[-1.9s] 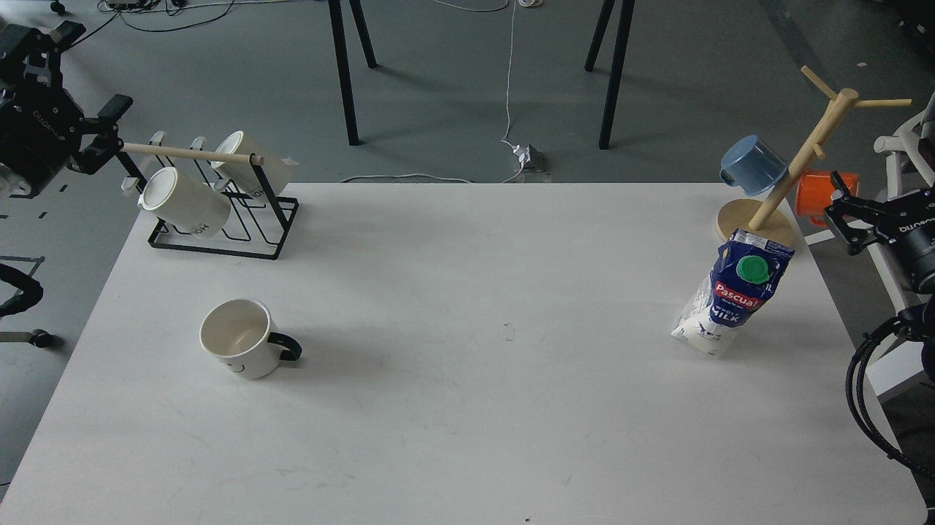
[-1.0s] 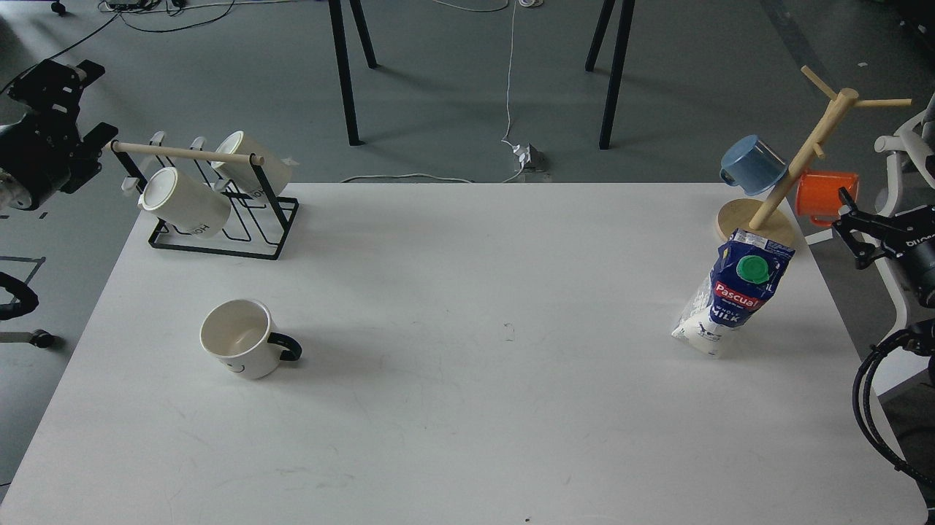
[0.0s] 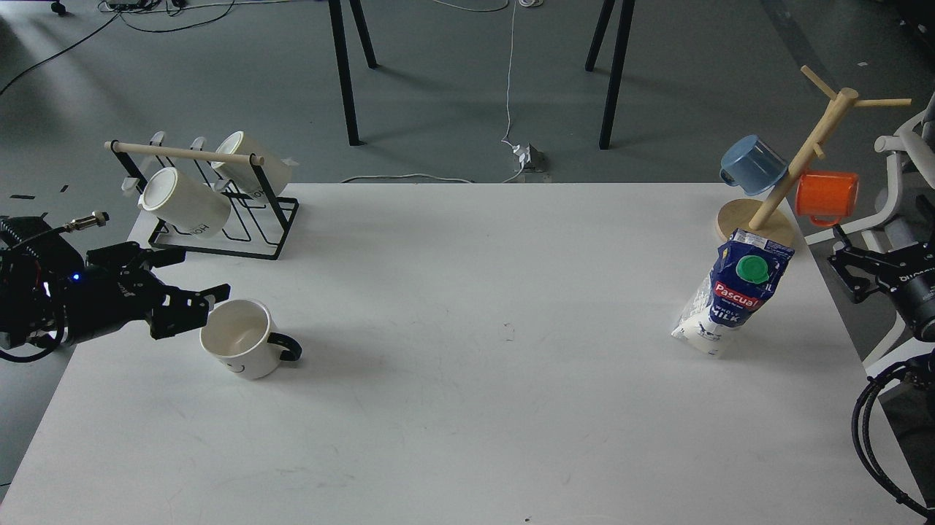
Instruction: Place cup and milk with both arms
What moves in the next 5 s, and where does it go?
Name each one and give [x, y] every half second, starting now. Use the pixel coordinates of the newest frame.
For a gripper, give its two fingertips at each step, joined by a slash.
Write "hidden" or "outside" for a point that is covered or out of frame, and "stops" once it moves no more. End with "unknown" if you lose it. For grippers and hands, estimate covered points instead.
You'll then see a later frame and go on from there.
white mug with black handle: [244, 338] [244, 338] [244, 338] [244, 338] [244, 338] [257, 326] [283, 304] [317, 293] [383, 309] [425, 341] [442, 374]
robot's left gripper: [208, 338]/[179, 289] [231, 346]/[203, 303] [224, 369]/[197, 330] [224, 370]/[202, 339] [222, 369]/[206, 345] [232, 357]/[230, 355] [261, 323]/[261, 323] [284, 313]/[284, 313] [365, 330]/[365, 330] [421, 365]/[421, 365] [424, 396]/[423, 393]
robot's right gripper: [918, 209]/[842, 232] [920, 219]/[844, 242] [921, 220]/[845, 243] [920, 223]/[844, 246] [921, 229]/[845, 251] [922, 232]/[846, 255] [921, 233]/[845, 255] [918, 234]/[843, 256] [917, 246]/[843, 268] [917, 252]/[843, 274] [916, 256]/[842, 277]

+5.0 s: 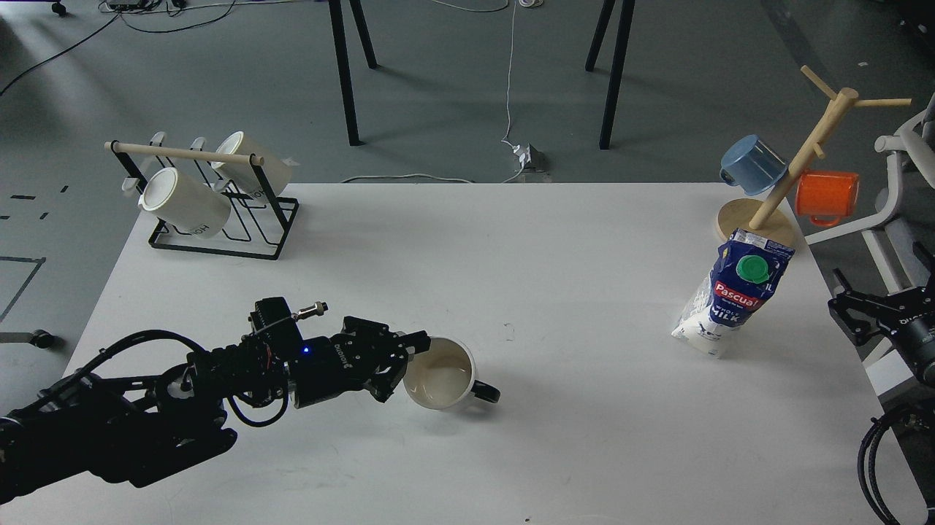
blue and white milk carton: [733, 293] [733, 293] [733, 293] [733, 293] [733, 293] [733, 293] [733, 293] [736, 290] [737, 287] [719, 281] [685, 280]
robot's left gripper: [424, 397]/[423, 393] [427, 403]/[425, 395] [430, 401]/[426, 381] [388, 248]/[366, 238] [327, 234]/[307, 241] [327, 242]/[307, 249] [324, 263]/[304, 271] [324, 266]/[304, 274] stops
robot's right gripper: [916, 256]/[842, 278] [915, 255]/[841, 278] [914, 256]/[841, 278] [906, 300]/[831, 316] [798, 395]/[735, 406] [742, 366]/[683, 372] [753, 337]/[693, 342] [775, 316]/[714, 318] [752, 308]/[697, 308] [737, 304]/[709, 304] [709, 306]/[685, 308]

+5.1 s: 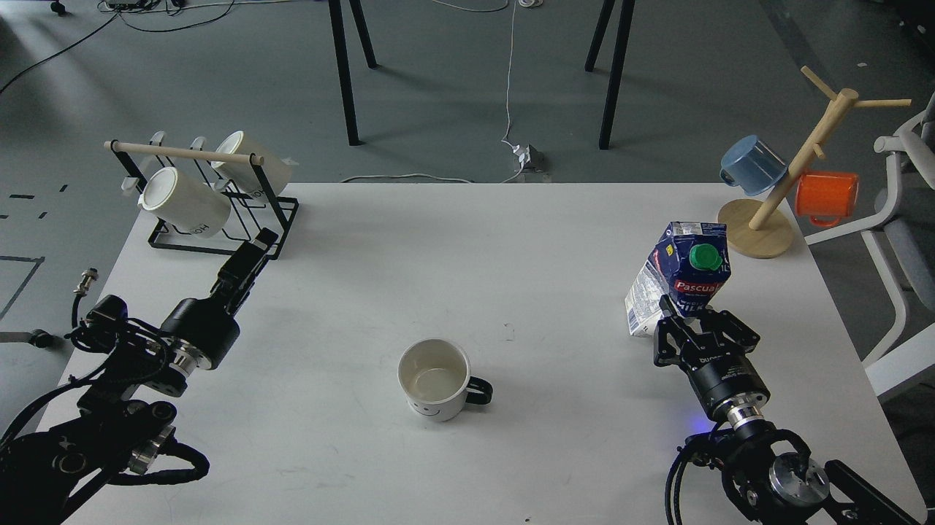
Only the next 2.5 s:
blue and white milk carton: [678, 280] [591, 299] [554, 333] [546, 344] stops
robot's right gripper: [690, 302]/[667, 305] [591, 318]/[569, 328] [567, 352]/[542, 366] [583, 354]/[532, 384] [607, 395]/[557, 428] [813, 355]/[756, 390]

